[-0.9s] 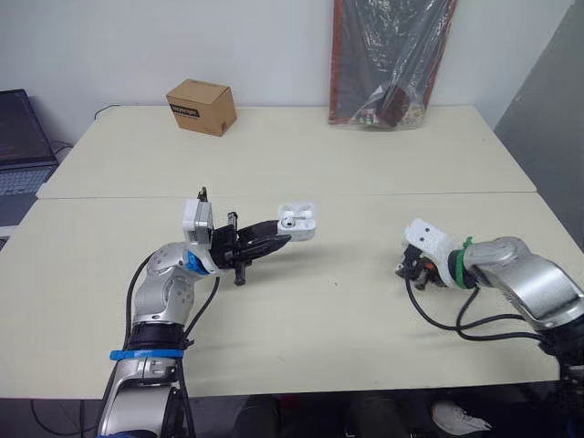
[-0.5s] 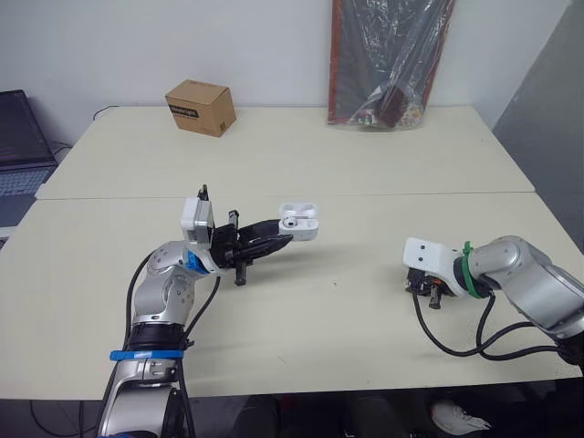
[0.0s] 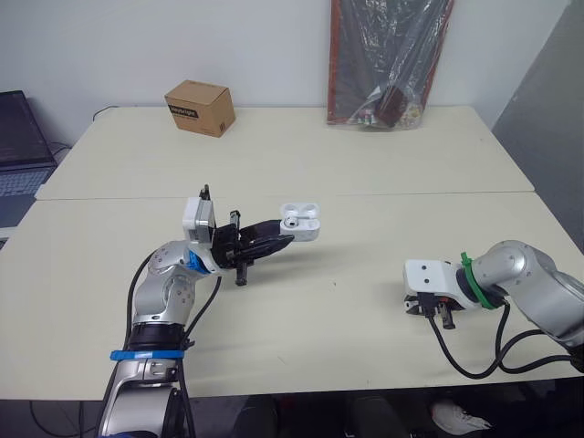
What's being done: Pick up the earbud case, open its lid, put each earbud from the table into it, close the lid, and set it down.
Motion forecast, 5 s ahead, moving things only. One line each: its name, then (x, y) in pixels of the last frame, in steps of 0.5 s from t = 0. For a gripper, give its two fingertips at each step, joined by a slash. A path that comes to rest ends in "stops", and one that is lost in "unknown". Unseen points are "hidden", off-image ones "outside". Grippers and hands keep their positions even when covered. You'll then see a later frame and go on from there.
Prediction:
white earbud case: (299, 223) (300, 222) (302, 222) (303, 222) (301, 223) (301, 225) (301, 222) (302, 218) (302, 214) (303, 208) (303, 201)
white earbud: (291, 222) (292, 222) (294, 221) (295, 221) (293, 222) (293, 224) (293, 221) (293, 217) (294, 213) (295, 207) (296, 200)
left gripper: (295, 237)/(288, 222) (296, 236)/(289, 222) (296, 236)/(290, 222) (297, 236)/(291, 222) (297, 238)/(290, 223) (297, 239)/(290, 225) (297, 236)/(290, 222) (297, 232)/(291, 218) (297, 228)/(291, 214) (299, 222)/(292, 209) (300, 215)/(292, 202)
right gripper: (412, 304)/(415, 274) (416, 325)/(417, 277) (412, 323)/(415, 282) (411, 319)/(413, 287) (411, 312)/(412, 296) (408, 303)/(409, 295) (381, 274)/(384, 266) (348, 241)/(353, 232) (315, 207)/(322, 198) (307, 199)/(316, 187) (305, 196)/(316, 182)

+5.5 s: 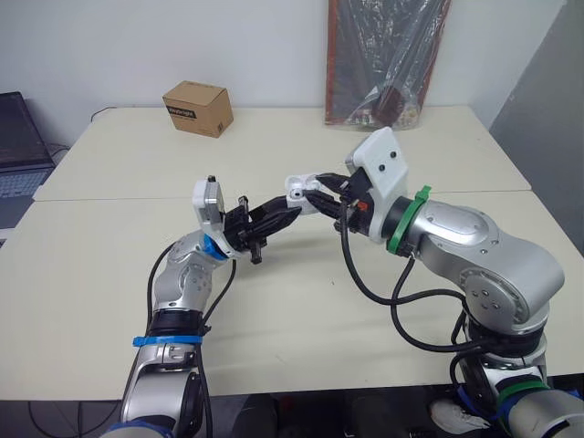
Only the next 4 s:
white earbud case: (304, 194) (305, 197) (304, 206) (302, 215) (302, 220) (301, 218) (300, 222) (298, 232) (296, 243)
white earbud: (312, 188) (313, 194) (312, 204) (312, 213) hidden hidden hidden hidden hidden
white earbud: (297, 193) (296, 197) (294, 205) (293, 212) hidden hidden hidden hidden hidden
left gripper: (302, 209)/(293, 196) (301, 213)/(292, 200) (298, 220)/(291, 207) (296, 228)/(290, 214) (296, 232)/(289, 217) (296, 227)/(289, 214) (297, 229)/(290, 218) (297, 239)/(291, 230) (297, 249)/(292, 241)
right gripper: (304, 193)/(316, 177) (315, 187)/(328, 166) (321, 202)/(327, 191) (315, 205)/(317, 200) (306, 202)/(308, 197) (310, 201)/(313, 196) (323, 211)/(325, 206) (336, 228)/(338, 224) (349, 246)/(350, 243)

